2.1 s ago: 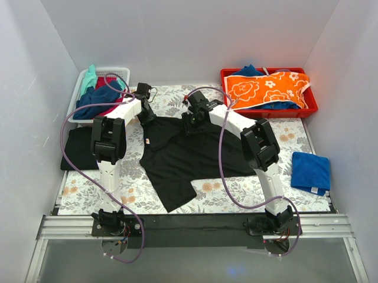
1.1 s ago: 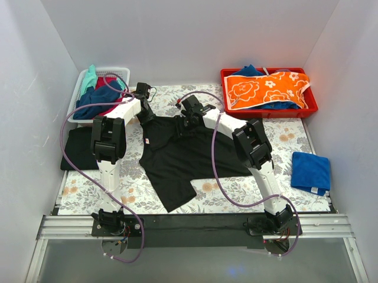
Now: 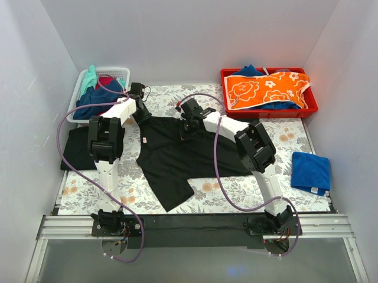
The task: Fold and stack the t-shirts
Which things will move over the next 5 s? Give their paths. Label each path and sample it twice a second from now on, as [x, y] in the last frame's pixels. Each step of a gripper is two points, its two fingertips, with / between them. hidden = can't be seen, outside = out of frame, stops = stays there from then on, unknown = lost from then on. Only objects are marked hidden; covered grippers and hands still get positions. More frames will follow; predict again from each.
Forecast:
robot's left gripper: [146, 124]/[147, 123] [144, 125]/[145, 124] [150, 143]/[153, 143] [150, 177]/[159, 174] [159, 205]/[169, 203] [157, 212]/[167, 211] [164, 211]/[171, 210] [151, 213]/[153, 213] [142, 211]/[143, 210] [146, 205]/[147, 205] [146, 204]/[147, 204]
robot's right gripper: [178, 143]/[178, 143] [183, 140]/[187, 140] [227, 153]/[232, 153] [229, 153]/[235, 153] [231, 159]/[237, 159] [234, 165]/[239, 165] [234, 166]/[240, 166] [238, 166]/[243, 166] [251, 178]/[259, 179] [257, 187]/[261, 188] [258, 184]/[262, 186]

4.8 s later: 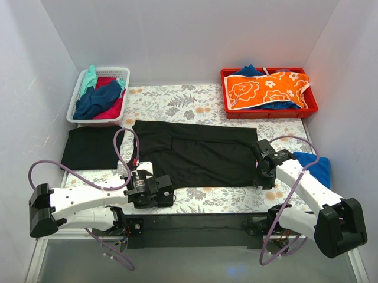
black t-shirt: [191, 159] [191, 159] [191, 159] [191, 157] [193, 153] [194, 146] stops
robot's left gripper: [146, 204]/[147, 204] [146, 204]/[147, 204] [146, 204]/[147, 203] [147, 203]/[148, 203] [156, 183]/[157, 183] [135, 152]/[136, 151] [133, 147]/[134, 146] [137, 139]/[138, 138] [147, 125]/[149, 125] [141, 129]/[151, 126] [139, 154]/[145, 152]
robot's right gripper: [258, 187]/[263, 188] [256, 185]/[259, 186] [256, 184]/[259, 185] [255, 180]/[255, 180] [260, 174]/[260, 174] [262, 169]/[262, 169] [262, 158]/[262, 158] [255, 147]/[255, 147] [253, 137]/[255, 137] [249, 138]/[253, 139] [245, 160]/[248, 161]

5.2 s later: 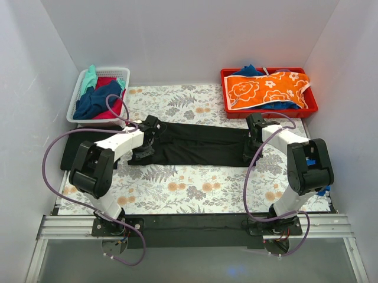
black t-shirt: [193, 145] [196, 149] [198, 152] stops
robot's left gripper: [138, 159]/[144, 157] [127, 168]/[133, 166] [128, 152]/[132, 149] [151, 148]/[153, 147] [161, 155]/[162, 155] [169, 145]/[171, 144] [167, 145]/[169, 144] [147, 163]/[149, 162] [140, 166]/[143, 165] [142, 158]/[145, 157] [137, 169]/[140, 168]
robot's right gripper: [246, 161]/[249, 162] [251, 164]/[252, 164] [258, 169]/[259, 169] [257, 151]/[258, 151] [258, 151]/[259, 151] [259, 151]/[260, 151] [259, 151]/[260, 151] [259, 154]/[260, 154] [258, 155]/[259, 155] stops

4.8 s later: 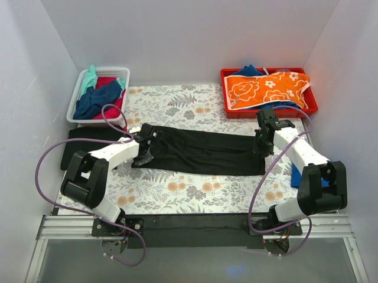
black t-shirt: [199, 151] [198, 152] [198, 152] [198, 152] [195, 155] [194, 157] [193, 161] [193, 165] stops
robot's left gripper: [141, 164]/[144, 163] [135, 174]/[138, 173] [138, 159]/[145, 155] [140, 168]/[141, 168] [135, 173]/[136, 173] [133, 173]/[134, 172] [131, 182]/[132, 182] [128, 186]/[129, 186] [126, 181]/[131, 177] [144, 158]/[150, 154] [146, 151]/[153, 149]
robot's right gripper: [257, 156]/[258, 157] [257, 159]/[258, 159] [256, 162]/[257, 162] [256, 161]/[257, 162] [256, 162]/[257, 162] [254, 168]/[255, 168] [256, 174]/[256, 174] [276, 178]/[276, 178] [268, 164]/[268, 164] [255, 160]/[255, 160] [253, 160]/[253, 160]

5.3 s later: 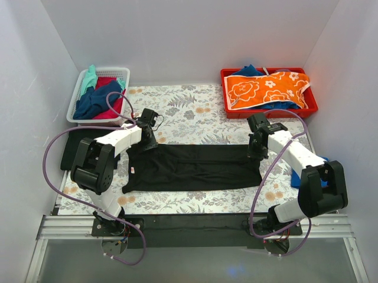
black t-shirt: [194, 167] [194, 167] [194, 167] [194, 165] [194, 166] [195, 166] [196, 166] [197, 164] [197, 164] [195, 158] [200, 135]
robot's left gripper: [148, 151]/[152, 149] [151, 151]/[153, 151] [150, 143]/[151, 143] [144, 140]/[152, 137] [138, 150]/[150, 144] [139, 174]/[149, 167] [139, 182]/[150, 176] [140, 170]/[150, 165] [138, 167]/[148, 162] [143, 145]/[152, 140] [161, 105]/[170, 100]
robot's right gripper: [253, 161]/[253, 161] [253, 161]/[253, 161] [251, 161]/[251, 161] [250, 162]/[250, 162] [248, 163]/[249, 163] [250, 168]/[250, 168] [258, 170]/[258, 170] [259, 164]/[260, 164] [258, 161]/[259, 161] [257, 160]/[257, 160] [240, 157]/[241, 157]

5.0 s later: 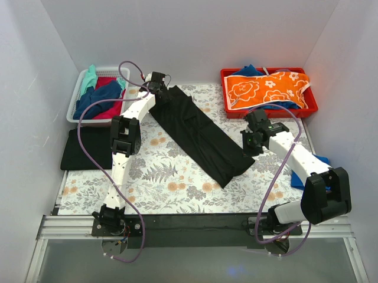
black t-shirt: [200, 135] [200, 135] [198, 135] [192, 140] [185, 145] [181, 147] [181, 147] [181, 147] [181, 147] [181, 147] [182, 150]
robot's left gripper: [160, 106]/[169, 102] [157, 88]/[168, 83] [150, 96]/[162, 91] [150, 92]/[162, 88] [149, 98]/[161, 94] [147, 148]/[160, 142] [159, 184]/[165, 180] [160, 199]/[168, 195] [162, 202]/[170, 196] [165, 203]/[169, 201] [164, 204]/[165, 204]
robot's right gripper: [243, 156]/[244, 156] [219, 172]/[219, 172] [218, 184]/[218, 184] [181, 199]/[181, 199] [168, 185]/[170, 183] [211, 184]/[221, 180] [205, 183]/[214, 181] [206, 191]/[214, 189] [205, 193]/[213, 191] [206, 195]/[210, 193] [213, 198]/[213, 198]

